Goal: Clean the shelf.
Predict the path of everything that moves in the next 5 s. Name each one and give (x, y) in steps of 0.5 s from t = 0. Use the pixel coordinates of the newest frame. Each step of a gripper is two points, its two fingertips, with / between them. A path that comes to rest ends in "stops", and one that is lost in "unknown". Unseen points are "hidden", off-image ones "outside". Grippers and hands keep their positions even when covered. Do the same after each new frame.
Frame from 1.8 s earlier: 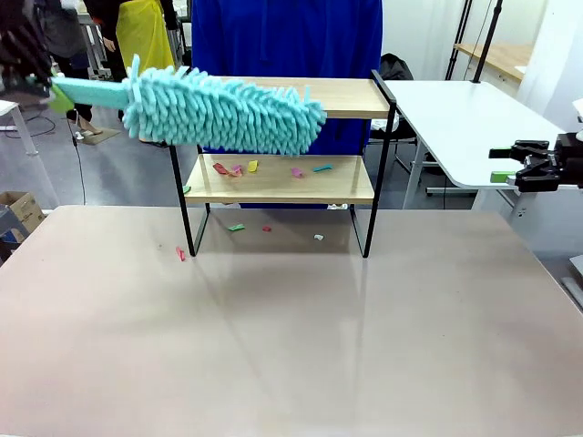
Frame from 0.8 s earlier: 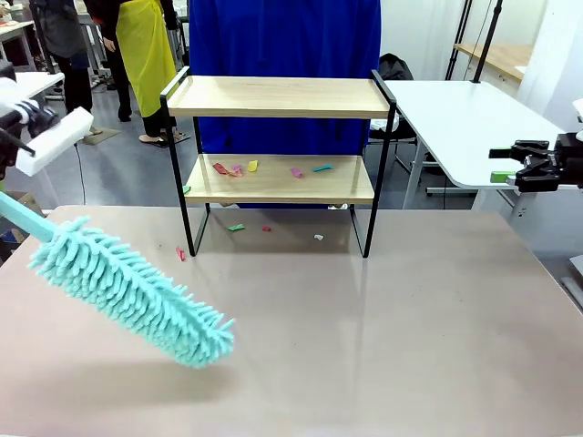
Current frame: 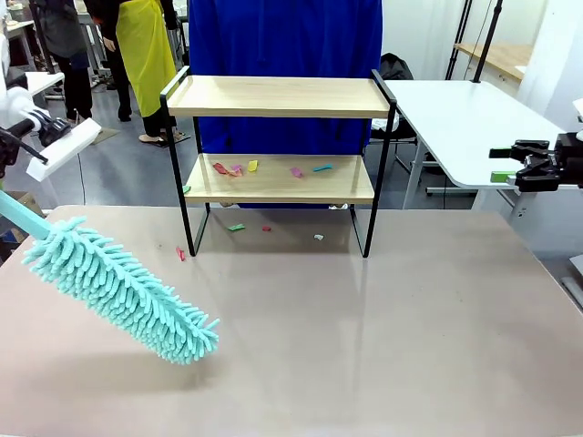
turquoise microfiber duster: (98, 277) (98, 277) (98, 277) (98, 277) (98, 277) (98, 277) (128, 269) (203, 251) (264, 237) (273, 242) (299, 259)
robot's left gripper: outside outside outside outside outside outside outside (72, 230)/(74, 223) (189, 240)/(187, 234) (194, 240)/(191, 234) (250, 276)/(244, 271)

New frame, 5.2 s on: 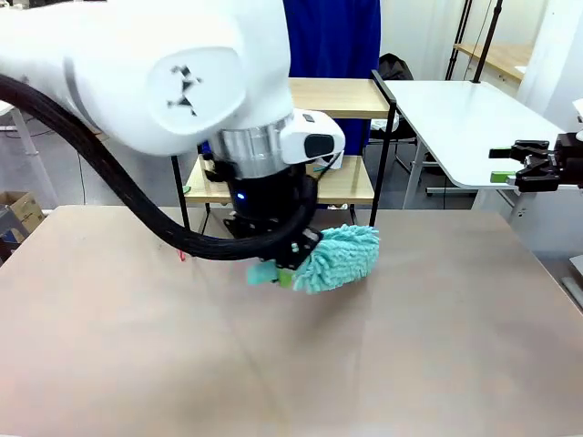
turquoise microfiber duster: (323, 260) (329, 254) (330, 251) (335, 244) (338, 238) (338, 237) (337, 236) (323, 237) (280, 237) (232, 240) (206, 241)
robot's left gripper: (284, 281)/(276, 278) (317, 284)/(309, 283) (320, 286)/(312, 285) (339, 279)/(332, 279) (354, 267)/(348, 268) (362, 268)/(356, 269) (363, 281)/(357, 283) (349, 284)/(343, 285) (297, 287)/(291, 288) (230, 293)/(224, 294) (210, 293)/(204, 293)

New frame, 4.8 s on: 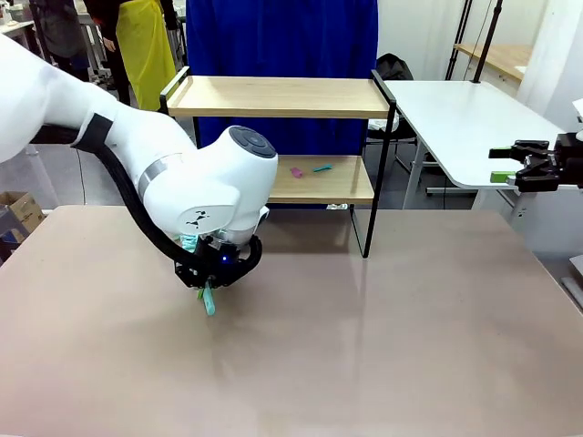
turquoise microfiber duster: (204, 242) (209, 240) (219, 238) (229, 242) (230, 252) (223, 255) (215, 256) (167, 248) (125, 249) (108, 252) (107, 251)
robot's left gripper: (205, 295)/(199, 295) (208, 294)/(202, 294) (221, 281)/(214, 281) (222, 284)/(216, 283) (198, 300)/(191, 298) (154, 296)/(149, 292) (152, 296)/(147, 292) (80, 270)/(77, 265) outside outside outside

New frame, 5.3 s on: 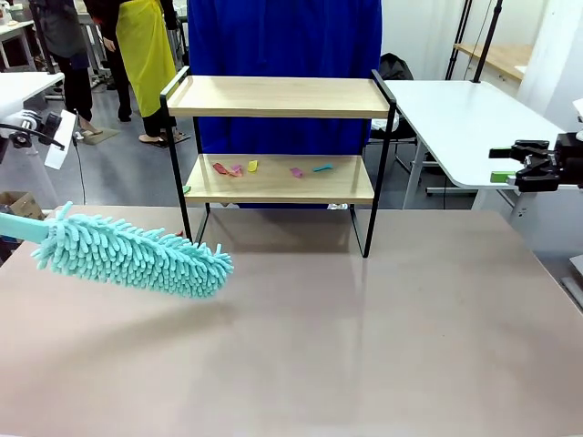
turquoise microfiber duster: (107, 251) (107, 251) (107, 251) (107, 251) (107, 251) (117, 249) (172, 232) (236, 211) (287, 193) (317, 178) (341, 166)
robot's left gripper: outside outside outside outside outside outside (91, 231)/(90, 225) (197, 239)/(193, 235) (201, 240)/(196, 236) (274, 226)/(267, 225) (326, 198)/(319, 199)

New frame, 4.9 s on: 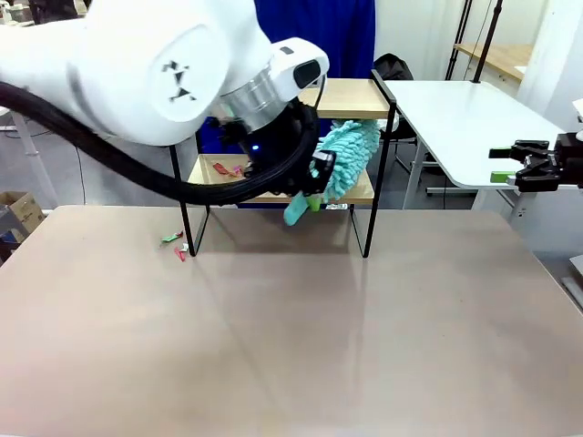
turquoise microfiber duster: (341, 166) (341, 167) (342, 168) (343, 168) (310, 166) (253, 165) (210, 165) (203, 164) (237, 171) (224, 211) (146, 269)
red paper scrap: (220, 168) hidden hidden hidden (220, 168) hidden (170, 230) stops
light pink paper scrap: (237, 170) hidden hidden hidden (237, 170) hidden (159, 231) (159, 231) (159, 231) hidden (159, 231)
pink paper scrap: hidden hidden hidden (296, 172) hidden hidden (153, 241) (153, 241) (153, 241) hidden (153, 241)
green paper scrap: hidden hidden hidden (186, 189) (186, 189) hidden (202, 237) (202, 237) (202, 237) hidden (202, 237)
robot's left gripper: (317, 204)/(310, 204) (346, 196)/(339, 197) (355, 211)/(348, 212) (354, 216)/(348, 218) (321, 211)/(315, 213) (261, 219)/(255, 220) (183, 222)/(175, 223) (195, 219)/(187, 219) (220, 214)/(211, 213) (152, 243)/(145, 239) (21, 290)/(18, 284)

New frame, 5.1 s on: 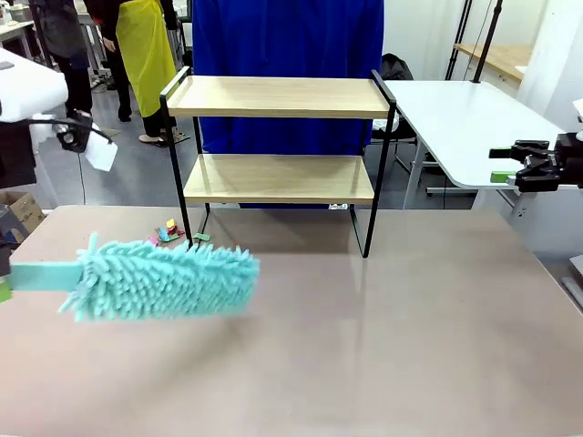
turquoise microfiber duster: (130, 280) (122, 283) (120, 284) (147, 269) (173, 253) (261, 253) (288, 244) (283, 248) (281, 250) stops
robot's left gripper: (1, 298)/outside outside outside outside (51, 266)/(51, 259) (141, 264)/(142, 257) (177, 258)/(177, 252) (169, 261)/(170, 255) stops
robot's right gripper: (489, 156)/(489, 177) (489, 156)/(489, 177) (489, 156)/(489, 177) (489, 156)/(489, 177) (468, 129)/(475, 152) (440, 136)/(462, 155) (427, 164)/(449, 183) (410, 194)/(429, 215) (399, 241)/(411, 265) (370, 253)/(381, 276) (334, 263)/(343, 283)

